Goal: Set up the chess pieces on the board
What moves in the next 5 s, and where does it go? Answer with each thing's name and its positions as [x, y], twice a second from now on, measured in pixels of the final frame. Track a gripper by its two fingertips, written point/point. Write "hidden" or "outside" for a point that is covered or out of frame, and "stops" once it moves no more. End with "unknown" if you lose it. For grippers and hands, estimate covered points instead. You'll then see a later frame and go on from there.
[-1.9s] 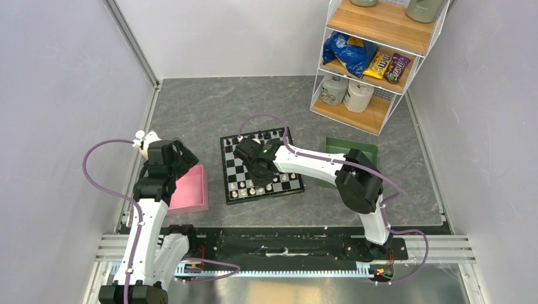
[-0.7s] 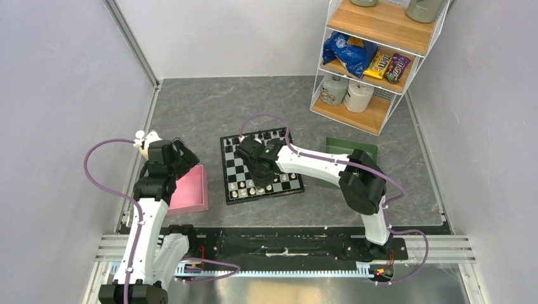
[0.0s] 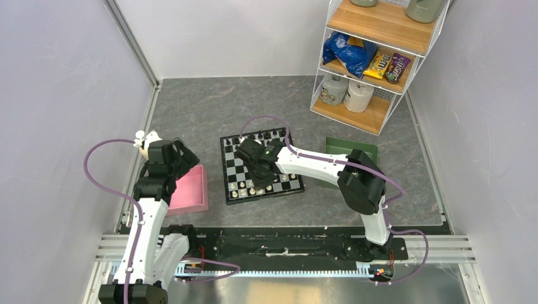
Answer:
robot's right gripper: [259, 188]/[261, 187] [257, 189]/[264, 187] [260, 172]/[278, 166] [324, 144]/[345, 148] [343, 152]/[361, 160] [331, 159]/[346, 165] [329, 162]/[342, 166] [327, 161]/[338, 164] [294, 155]/[307, 155] [266, 185]/[278, 182] [266, 183]/[274, 181]

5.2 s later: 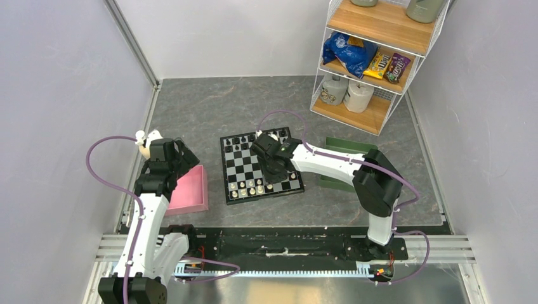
robot's right gripper: [267, 183]/[274, 181] [268, 182]/[271, 181] [268, 182]/[269, 182] [267, 183]/[269, 183] [268, 184]/[270, 183] [268, 184]/[269, 184] [267, 185]/[271, 184] [276, 171]/[284, 169] [325, 152]/[334, 154] [328, 161]/[334, 162] [330, 163]/[332, 163]

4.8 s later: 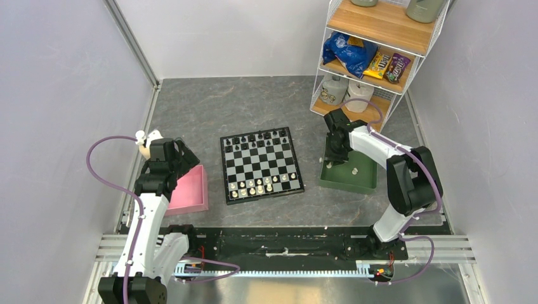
white chess bishop: [329, 165] [330, 165] [316, 160] [293, 174] [278, 186] stops
robot's right gripper: [329, 163]/[333, 163] [331, 163]/[331, 163] [331, 154]/[332, 154] [289, 176]/[289, 176] [280, 185]/[280, 185] [278, 183]/[278, 183] [279, 184]/[279, 184] [279, 185]/[279, 185] [277, 185]/[280, 185] [274, 182]/[279, 181] [309, 150]/[318, 151]

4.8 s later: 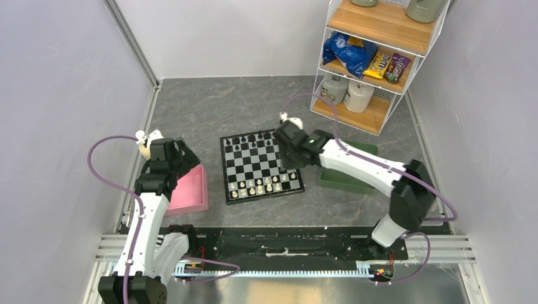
white chess knight: hidden hidden hidden [355, 171] [353, 172] [352, 171] [344, 167] [327, 166] [310, 173] [294, 181] [286, 185]
robot's right gripper: [284, 166]/[291, 165] [344, 150]/[355, 154] [351, 166]/[361, 170] [351, 167]/[359, 170] [353, 168]/[357, 170] [353, 168]/[354, 169] [351, 165]/[351, 165] [322, 163]/[322, 163] [292, 181]/[292, 181] [287, 181]/[287, 181] [286, 181]/[286, 181]

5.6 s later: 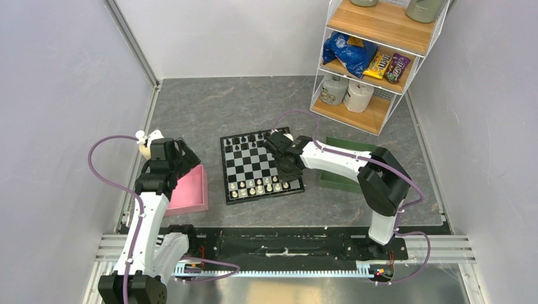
white chess rook: hidden hidden [344, 157] [344, 157] [344, 157] [344, 157] [344, 157] [344, 157] [344, 155] [330, 157] [306, 173]
robot's right gripper: [284, 181]/[288, 181] [291, 167]/[297, 166] [335, 149]/[345, 151] [340, 147]/[362, 154] [339, 146]/[360, 152] [342, 156]/[352, 159] [343, 157]/[349, 158] [344, 157]/[347, 157] [345, 155]/[346, 155] [335, 149]/[336, 150] [302, 173]/[303, 173]

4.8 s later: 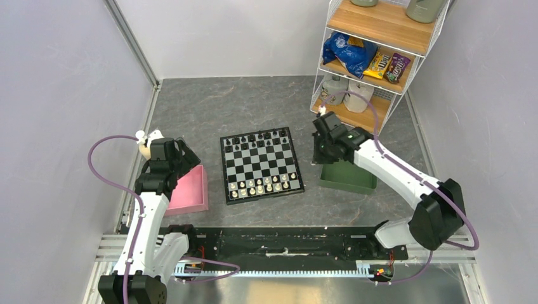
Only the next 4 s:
white chess rook: [314, 163] [296, 185] stops
robot's left gripper: [177, 170]/[195, 157] [177, 170]/[195, 157] [177, 170]/[195, 157] [177, 170]/[195, 157] [177, 170]/[195, 157] [177, 170]/[196, 157] [178, 171]/[197, 157] [178, 171]/[197, 158] [168, 162]/[187, 147]
robot's right gripper: [315, 161]/[316, 161] [295, 182]/[296, 182] [296, 182]/[297, 182] [295, 183]/[296, 182] [292, 183]/[298, 182] [289, 172]/[308, 170] [332, 143]/[356, 149] [362, 143]/[383, 156] [364, 143]/[386, 153]

